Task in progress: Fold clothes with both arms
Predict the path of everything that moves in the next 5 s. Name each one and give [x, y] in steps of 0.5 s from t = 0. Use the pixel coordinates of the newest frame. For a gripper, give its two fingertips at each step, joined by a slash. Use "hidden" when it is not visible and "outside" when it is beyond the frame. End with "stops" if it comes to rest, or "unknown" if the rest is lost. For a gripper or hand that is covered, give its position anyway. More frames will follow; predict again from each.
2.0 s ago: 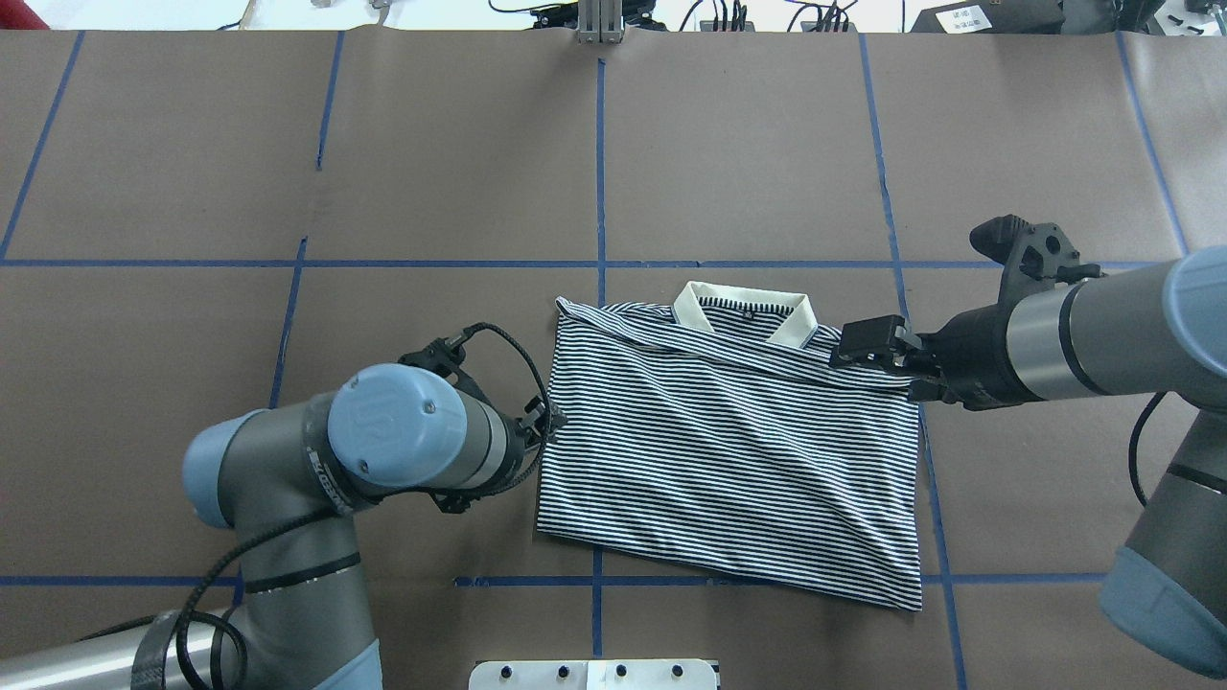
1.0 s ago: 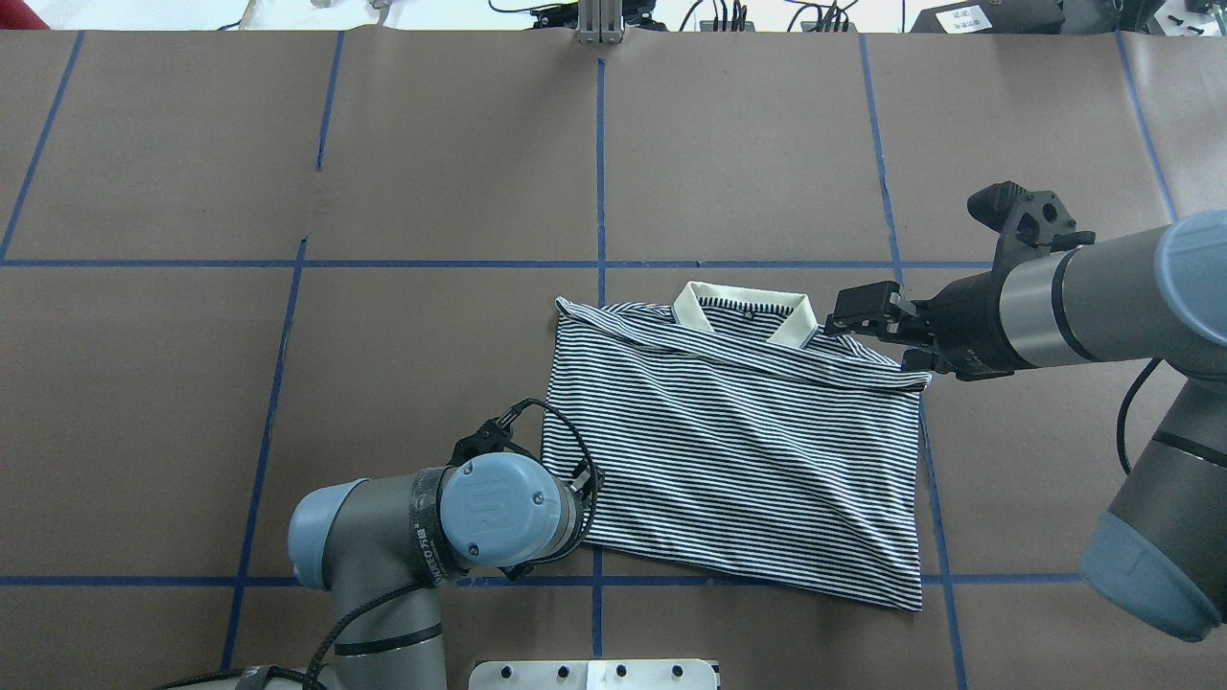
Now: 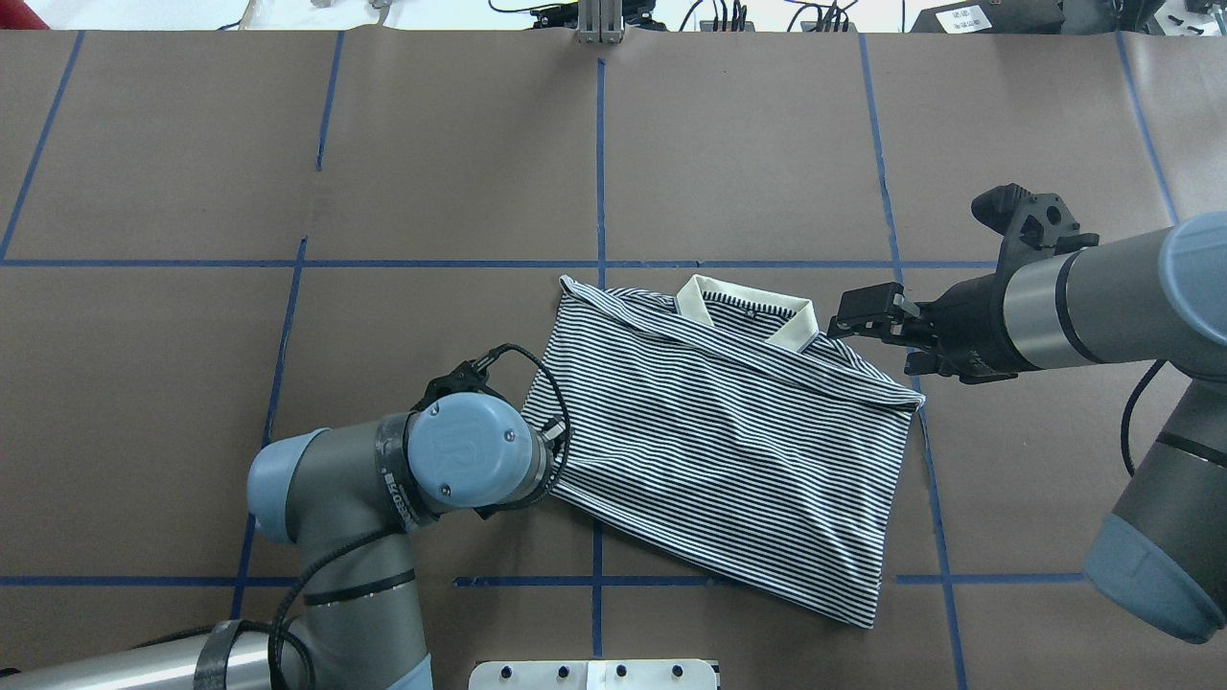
striped shirt with cream collar: [727, 441] [631, 382] [591, 339] stops
robot's left gripper: [530, 465]/[533, 463] [465, 294]/[467, 292] [494, 192]/[503, 186] [454, 147]/[505, 127] [412, 155]/[480, 137] [370, 178]/[445, 163] stops
robot's right gripper: [832, 330]/[903, 363] [832, 329]/[902, 362] [830, 329]/[900, 361] [808, 324]/[878, 355] [724, 342]/[801, 359] [644, 404]/[720, 409] [644, 460]/[718, 458] [663, 468]/[736, 461] [689, 450]/[761, 441] [754, 422]/[827, 408] [684, 426]/[758, 410]

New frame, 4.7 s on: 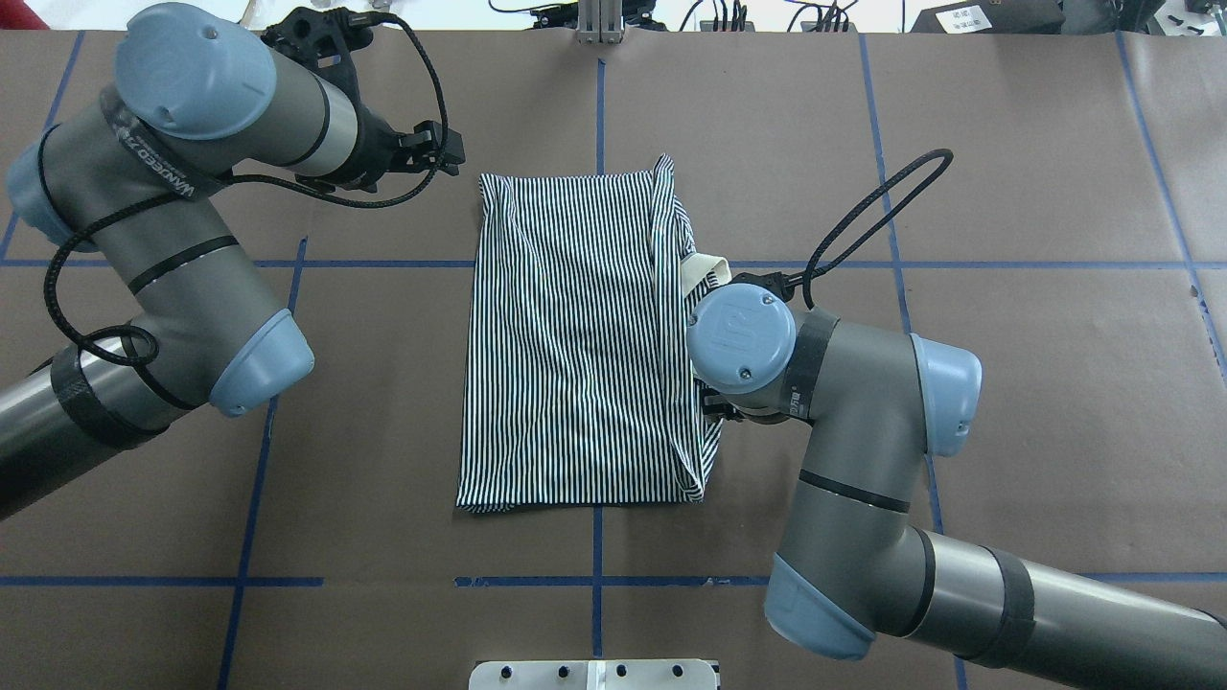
robot's right gripper: [736, 414]/[811, 400] [663, 453]/[736, 435] [671, 478]/[742, 458] [690, 474]/[759, 454] [729, 463]/[800, 445] [738, 439]/[813, 422] [659, 379]/[727, 360] [663, 378]/[729, 359] [690, 370]/[755, 349] [759, 347]/[825, 322] [739, 297]/[807, 272]

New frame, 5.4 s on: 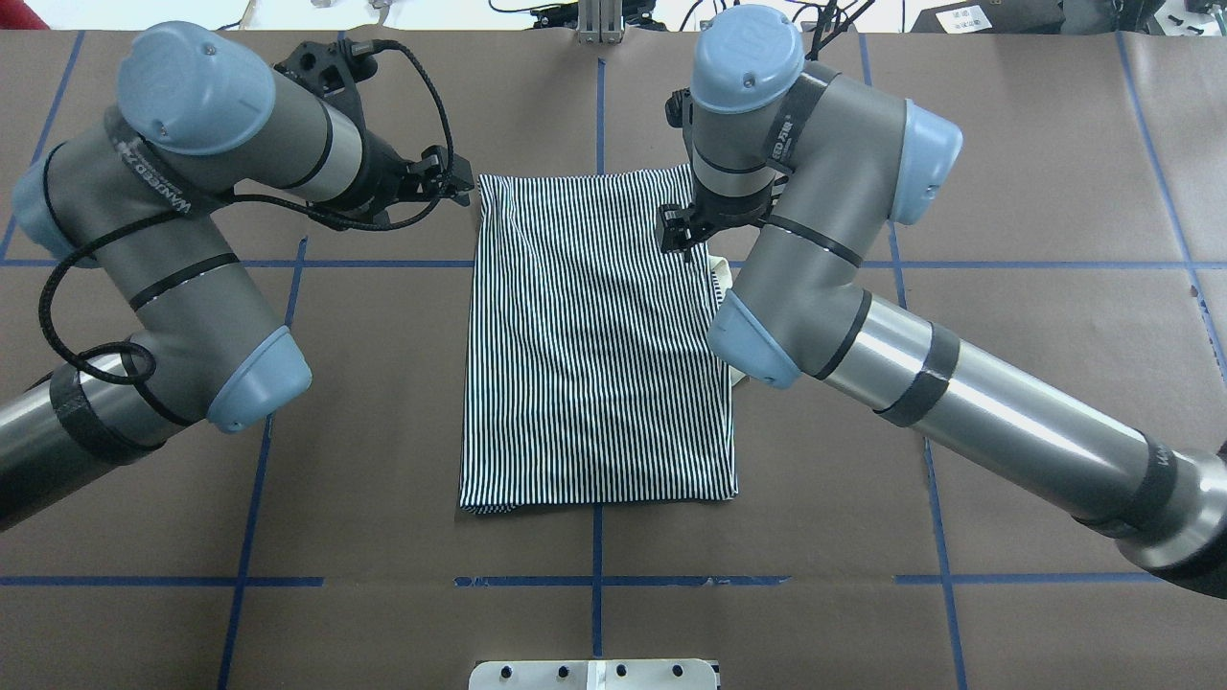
robot's left gripper: [390, 220]/[462, 198] [416, 373]/[478, 327] [461, 524]/[516, 469] [459, 541]/[512, 486] [446, 525]/[498, 471] [448, 520]/[494, 473] [458, 511]/[486, 483] [472, 498]/[477, 493] [476, 492]/[478, 491] [472, 475]/[473, 474] [469, 469]/[470, 469]
robot's right gripper: [691, 257]/[763, 240] [719, 278]/[798, 271] [725, 280]/[804, 276] [726, 280]/[805, 276] [727, 281]/[806, 277] [728, 281]/[807, 276] [730, 276]/[809, 272] [733, 272]/[812, 268] [724, 287]/[804, 292] [670, 361]/[745, 390] [652, 408]/[714, 454]

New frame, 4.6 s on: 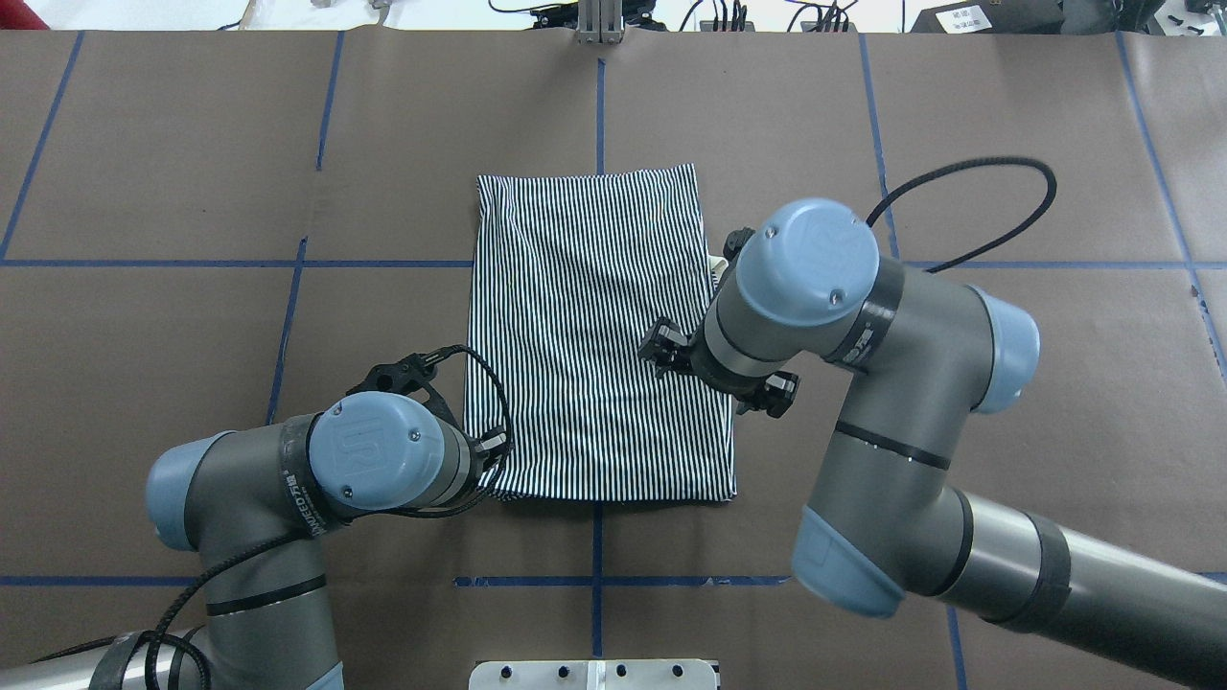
striped shirt with cream collar: [600, 339] [600, 339] [600, 339] [600, 339] [600, 339] [600, 339] [600, 339] [600, 341] [600, 344] [599, 347] [596, 375]
robot's left gripper: [471, 473]/[472, 472] [469, 469]/[471, 468] [473, 468]/[474, 467] [473, 468]/[474, 467] [472, 466]/[473, 465] [472, 466]/[473, 465] [472, 466]/[473, 465] [472, 466]/[473, 465] [471, 466]/[473, 465] [477, 469]/[479, 469] [490, 535]/[491, 534]
robot's right gripper: [663, 373]/[737, 405] [654, 412]/[713, 460] [663, 431]/[716, 482] [667, 440]/[719, 493] [668, 447]/[720, 499] [673, 450]/[722, 500] [677, 457]/[713, 493] [679, 465]/[700, 485] [678, 471]/[682, 475] [677, 465]/[681, 468] [690, 486]/[694, 490]

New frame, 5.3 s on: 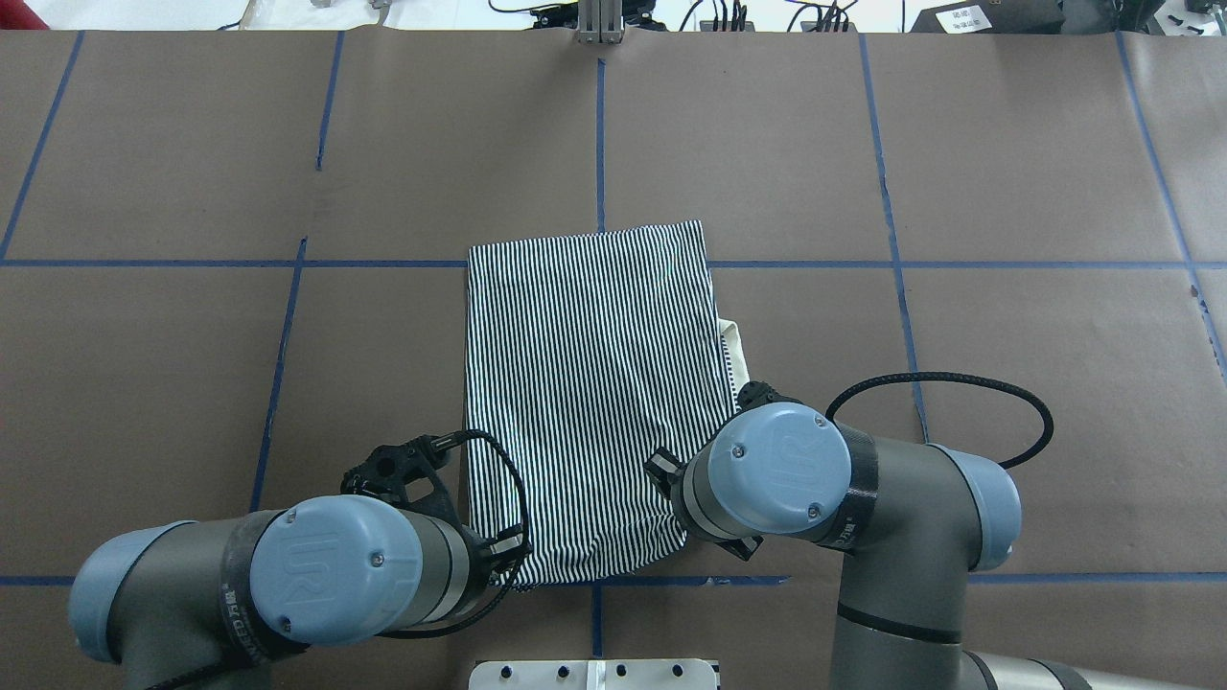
striped shirt with cream collar: [594, 402] [593, 379] [598, 336] [594, 322] stops
robot's left gripper: [489, 567]/[490, 566] [474, 510]/[475, 510] [457, 376]/[458, 376] [461, 327]/[462, 326] [445, 249]/[447, 248] [373, 136]/[409, 116] [372, 141]/[434, 106] [364, 146]/[428, 113] stops
robot's right gripper: [683, 507]/[688, 511] [684, 442]/[689, 446] [652, 312]/[656, 315] [648, 265]/[651, 268] [645, 244]/[655, 253] [649, 163]/[696, 202] [638, 171]/[697, 204] [617, 265]/[684, 269] [617, 291]/[682, 279] [655, 266]/[717, 247] [706, 210]/[768, 187]

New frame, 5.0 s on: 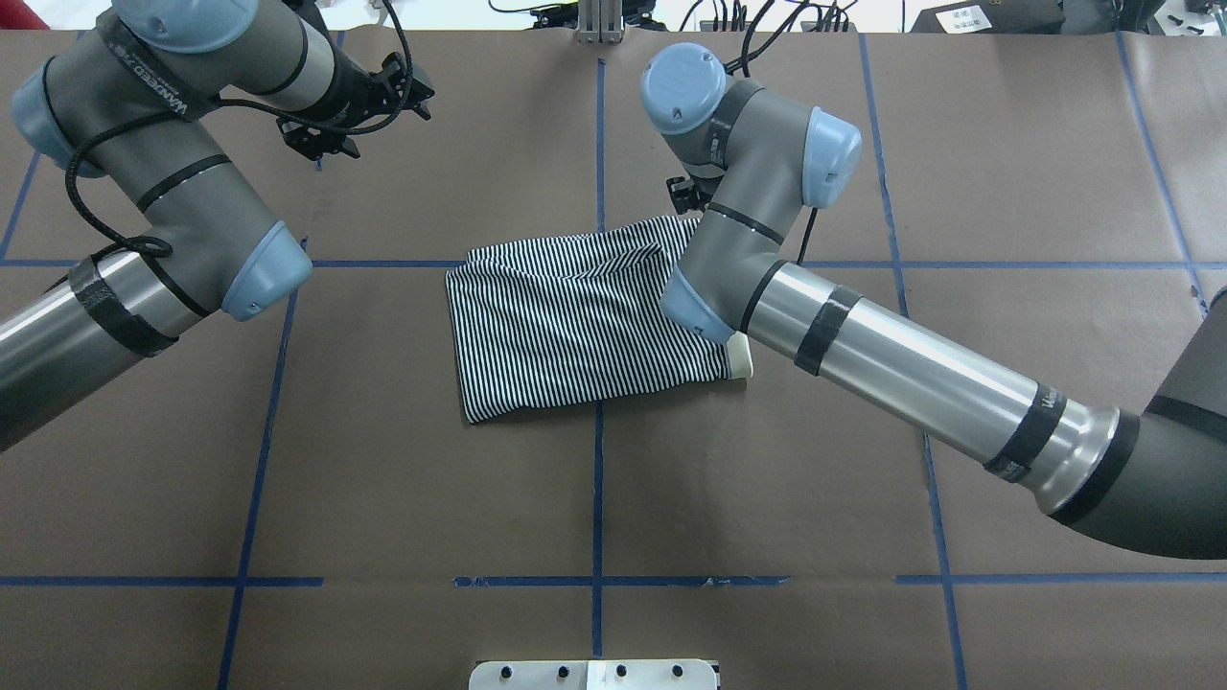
robot's left gripper: [358, 148]/[423, 114] [305, 159]/[376, 134] [80, 102]/[170, 111] outside outside outside outside outside outside outside outside
robot's right gripper: [707, 208]/[769, 185] [785, 147]/[853, 126] [1038, 126]/[1109, 109] outside outside outside outside outside outside outside outside

